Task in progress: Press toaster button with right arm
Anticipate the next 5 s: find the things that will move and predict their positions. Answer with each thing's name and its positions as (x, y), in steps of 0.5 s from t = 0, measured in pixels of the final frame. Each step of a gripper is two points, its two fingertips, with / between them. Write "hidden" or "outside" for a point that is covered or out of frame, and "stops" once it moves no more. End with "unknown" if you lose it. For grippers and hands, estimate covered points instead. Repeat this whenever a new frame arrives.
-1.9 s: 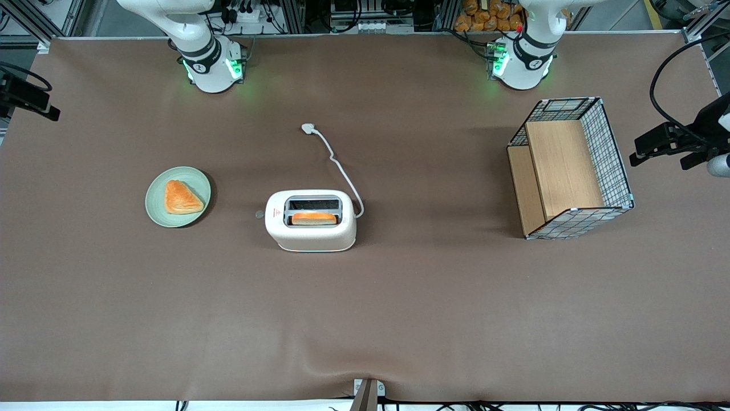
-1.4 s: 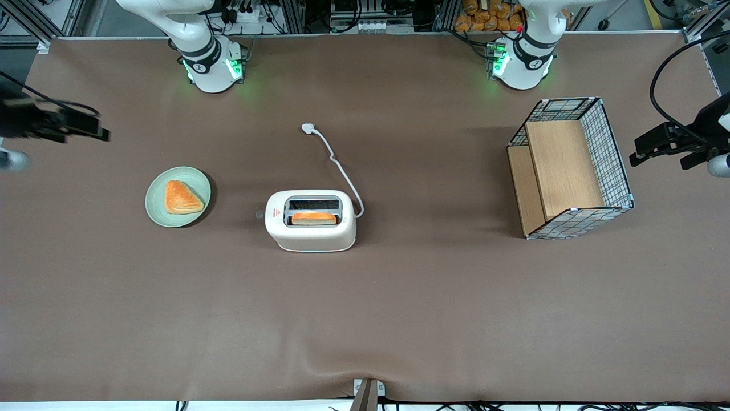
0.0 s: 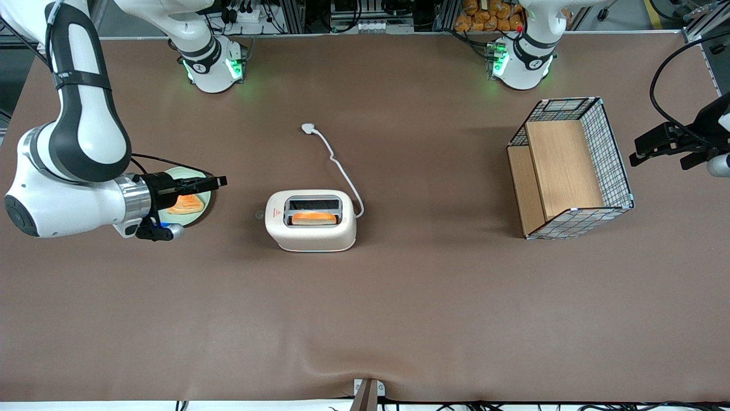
gripper: (204, 181)/(226, 179) (222, 187)/(227, 187) (238, 195)/(239, 195) (247, 199)/(247, 199) (249, 205)/(250, 205) (254, 207)/(255, 207) (259, 210)/(259, 210) (263, 211)/(263, 211) (266, 214)/(266, 214) stops

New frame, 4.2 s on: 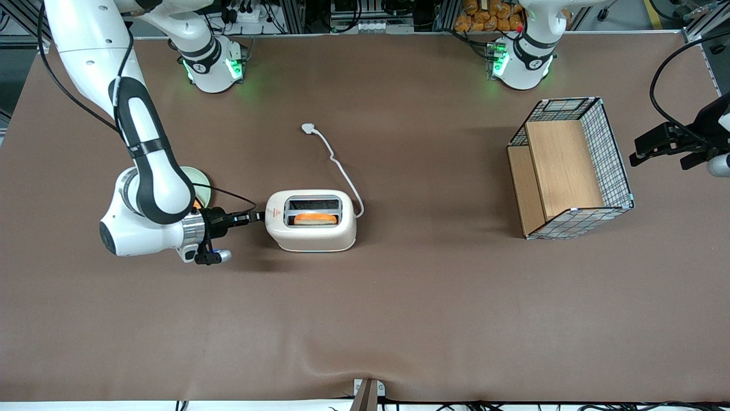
gripper: (266, 214)/(266, 214) (267, 216)/(268, 216) (268, 217)/(268, 217) (268, 218)/(268, 218) (269, 219)/(269, 219) (269, 219)/(269, 219) (268, 219)/(269, 219) (260, 224)/(261, 224) (239, 236)/(251, 233) (224, 241)/(243, 235) (192, 262)/(217, 250)

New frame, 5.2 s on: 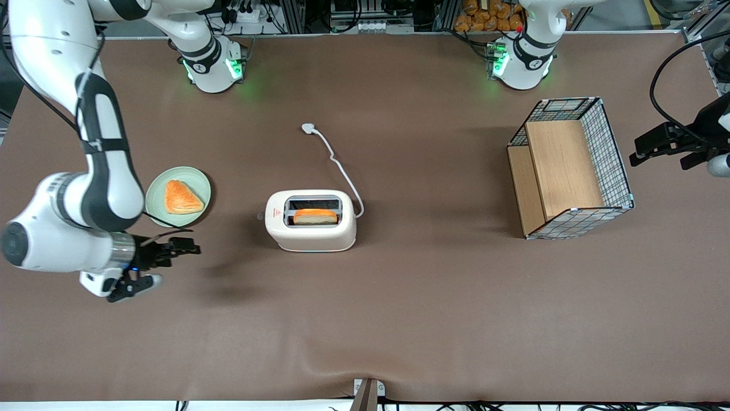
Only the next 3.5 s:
gripper: (172, 262)/(199, 250) (111, 236)/(142, 223) (51, 174)/(92, 162) (24, 141)/(70, 136) (23, 118)/(68, 118) (21, 116)/(67, 116) (19, 122)/(66, 123) (19, 130)/(65, 131)

